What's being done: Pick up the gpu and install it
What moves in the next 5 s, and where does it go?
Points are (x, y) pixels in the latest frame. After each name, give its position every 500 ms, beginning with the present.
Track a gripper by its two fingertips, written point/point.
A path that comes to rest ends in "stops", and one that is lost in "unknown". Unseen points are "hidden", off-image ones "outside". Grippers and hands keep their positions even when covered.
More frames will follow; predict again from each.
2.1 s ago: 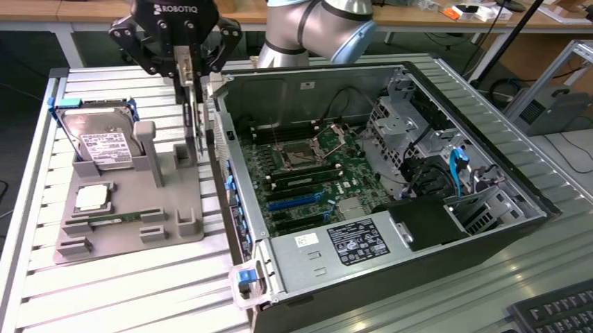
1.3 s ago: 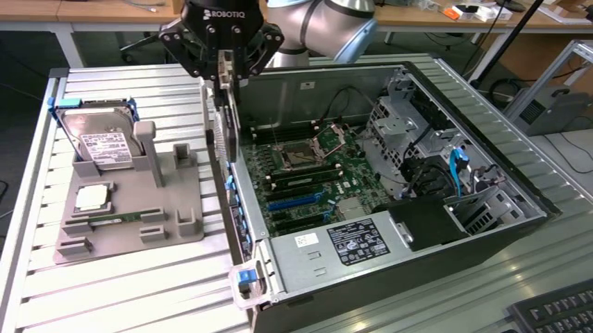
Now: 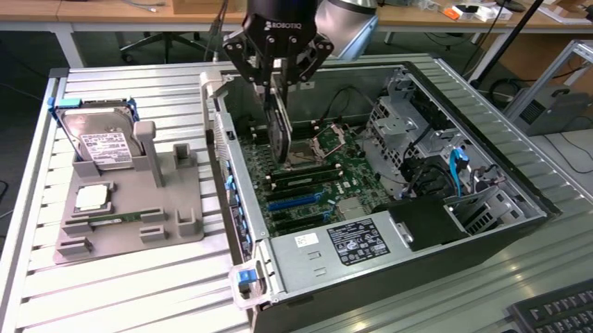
graphics card with black heatsink: (278, 123) (296, 125) (313, 127) (331, 129) (334, 128) (337, 128) (341, 127) (344, 127) stops
gripper: (279, 104)/(267, 105) (294, 107)/(283, 108) (314, 111)/(303, 111) (330, 114)/(319, 114) (345, 115)/(334, 116) stops

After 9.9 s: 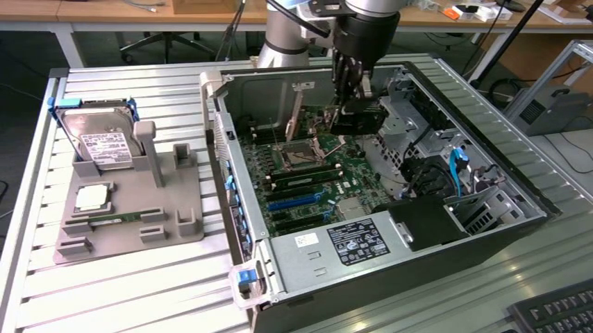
graphics card with black heatsink: (336, 121) (336, 122) (336, 123) (335, 124) (335, 125) (333, 127) (331, 130) (327, 132) (322, 137) (319, 141) (316, 144)
gripper: (339, 112)/(342, 119) (338, 112)/(342, 119) (337, 112)/(342, 119) (337, 113)/(342, 120) (337, 115)/(341, 122) (337, 118)/(341, 125) (335, 121)/(339, 128) (330, 124)/(334, 131) (323, 128)/(327, 135) (320, 131)/(324, 138) (317, 134)/(321, 141)

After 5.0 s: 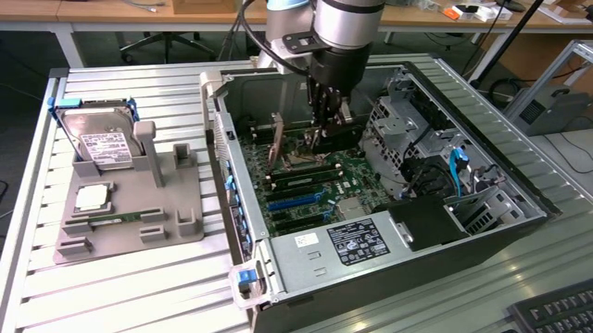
graphics card with black heatsink: (316, 144) (315, 148) (314, 152) (313, 156) (313, 160) (311, 164) (308, 168) (308, 171) (306, 176) (303, 181) (300, 184)
gripper: (317, 134)/(321, 141) (313, 137)/(317, 144) (312, 142)/(316, 149) (314, 147)/(318, 155) (315, 150)/(319, 158) (314, 153)/(318, 161) (311, 157)/(315, 165) (309, 161)/(313, 169) (309, 166)/(313, 173) (308, 169)/(311, 177) (306, 175)/(309, 183)

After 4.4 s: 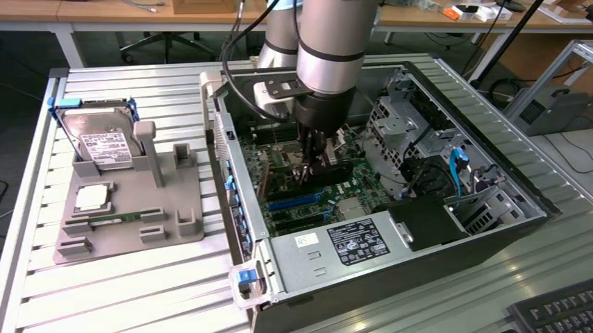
graphics card with black heatsink: (304, 180) (301, 184) (298, 187) (294, 190) stops
gripper: (308, 168)/(312, 176) (306, 174)/(310, 182) (302, 177)/(305, 185) (296, 181)/(300, 189) (293, 184)/(296, 192) stops

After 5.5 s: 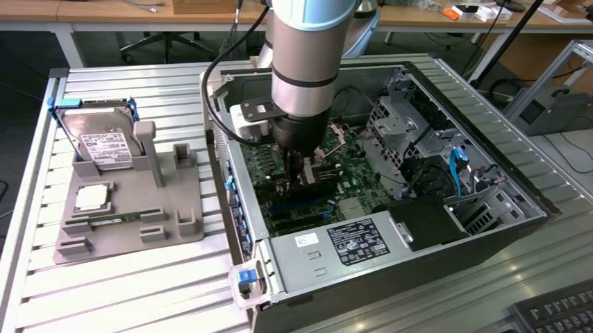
gripper: (290, 184)/(293, 192) (290, 184)/(293, 192) (290, 185)/(293, 193) (290, 185)/(293, 193) (290, 185)/(293, 193) (289, 182)/(294, 196) (289, 180)/(295, 194) (291, 173)/(297, 187) (294, 171)/(299, 183) (310, 174)/(310, 175) (322, 172)/(322, 173)

